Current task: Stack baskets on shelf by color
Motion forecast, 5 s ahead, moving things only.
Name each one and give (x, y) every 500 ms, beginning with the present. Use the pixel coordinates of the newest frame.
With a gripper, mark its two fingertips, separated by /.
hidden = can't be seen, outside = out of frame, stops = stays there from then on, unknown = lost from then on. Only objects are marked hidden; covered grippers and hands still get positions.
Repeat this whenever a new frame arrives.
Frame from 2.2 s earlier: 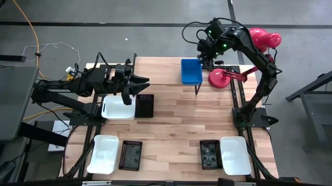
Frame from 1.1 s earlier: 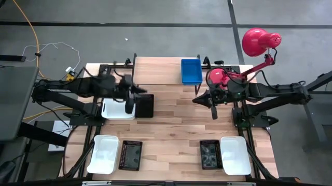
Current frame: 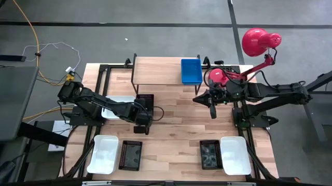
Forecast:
black mesh basket: (145, 106) (145, 106) (151, 112) (162, 102) (166, 79) (169, 73) (171, 71) stops
robot's left gripper: (145, 113)/(145, 118) (144, 114)/(144, 118) (145, 123)/(145, 123) (157, 108)/(157, 108) (165, 91)/(165, 91) (171, 85)/(171, 85) (171, 83)/(171, 83) (171, 81)/(171, 82) (171, 78)/(171, 82) (172, 75)/(172, 81) (167, 86)/(167, 92)

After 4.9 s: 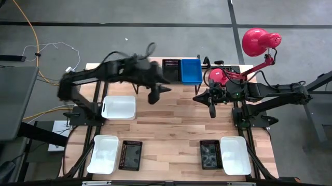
black mesh basket: (211, 154) (211, 154) (211, 154) (211, 154) (211, 154) (211, 153) (211, 152) (195, 134) (171, 85) (168, 68) (170, 67)
robot's left gripper: (170, 84)/(170, 90) (148, 99)/(148, 104) (144, 94)/(144, 100) stops
robot's right gripper: (193, 99)/(193, 99) (193, 103)/(193, 103) (192, 100)/(192, 99) (208, 140)/(207, 135) (216, 176)/(215, 169) (212, 173)/(212, 166) (212, 168)/(212, 165) (201, 152)/(201, 152) (175, 97)/(175, 97) (169, 81)/(169, 81) (171, 79)/(171, 79)

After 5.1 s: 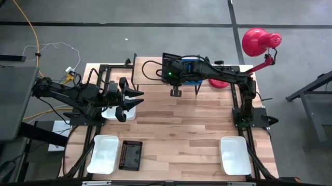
robot's left gripper: (144, 94)/(144, 99) (144, 94)/(144, 99) (144, 94)/(144, 99) (144, 93)/(144, 99) (144, 94)/(144, 99) (144, 96)/(144, 102) (145, 97)/(145, 103) (145, 97)/(145, 103) (146, 112)/(145, 119) (127, 157)/(123, 168) (127, 165)/(125, 175)
robot's right gripper: (171, 80)/(171, 80) (173, 79)/(173, 79) (172, 79)/(172, 79) (171, 81)/(172, 76) (181, 94)/(181, 89) (194, 122)/(193, 117) (195, 117)/(195, 113) (195, 112)/(195, 108) stops

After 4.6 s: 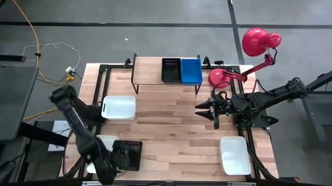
black mesh basket: (131, 156) (131, 156) (131, 156) (136, 132) (147, 97) (164, 66) (170, 65) (170, 65) (171, 65) (171, 67) (171, 68)
robot's left gripper: (126, 161)/(122, 172) (128, 166)/(126, 176) (131, 163)/(130, 171) (130, 161)/(130, 161) (150, 102)/(150, 102) (169, 81)/(169, 81) (171, 79)/(171, 79) (174, 77)/(174, 77) (172, 78)/(172, 78) (172, 78)/(172, 79) (171, 71)/(172, 78)

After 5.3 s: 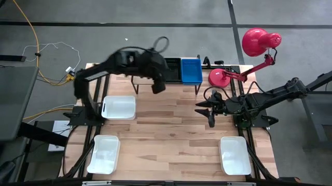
white plastic basket: (119, 107) (119, 107) (119, 107) (119, 107) (121, 109) (123, 111) (127, 111) (136, 103) (143, 83) (146, 69) (148, 67)
robot's left gripper: (164, 70)/(167, 79) (135, 85)/(141, 90) (128, 106)/(135, 107) (132, 106)/(138, 107) (133, 108)/(140, 110) (138, 109)/(139, 109) (140, 128)/(140, 128) (134, 137)/(134, 137) (141, 98)/(141, 98) (145, 83)/(145, 83) (148, 84)/(148, 84)

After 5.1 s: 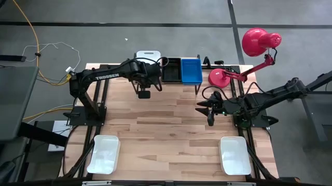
white plastic basket: (235, 156) (235, 156) (235, 156) (235, 156) (235, 156) (235, 156) (235, 156) (235, 156) (235, 156) (234, 154) (206, 140)
robot's left gripper: (148, 84)/(148, 84) (148, 82)/(148, 85) (148, 76)/(148, 83) (157, 78)/(158, 86) (145, 94)/(145, 100) stops
robot's right gripper: (195, 109)/(196, 104) (195, 109)/(196, 104) (195, 108)/(197, 104) (195, 106)/(197, 102) (194, 104)/(196, 100) (202, 132)/(201, 128) (232, 170)/(231, 165) (232, 179)/(232, 173) (228, 177)/(228, 172) (228, 176)/(228, 171) (212, 159)/(212, 159)

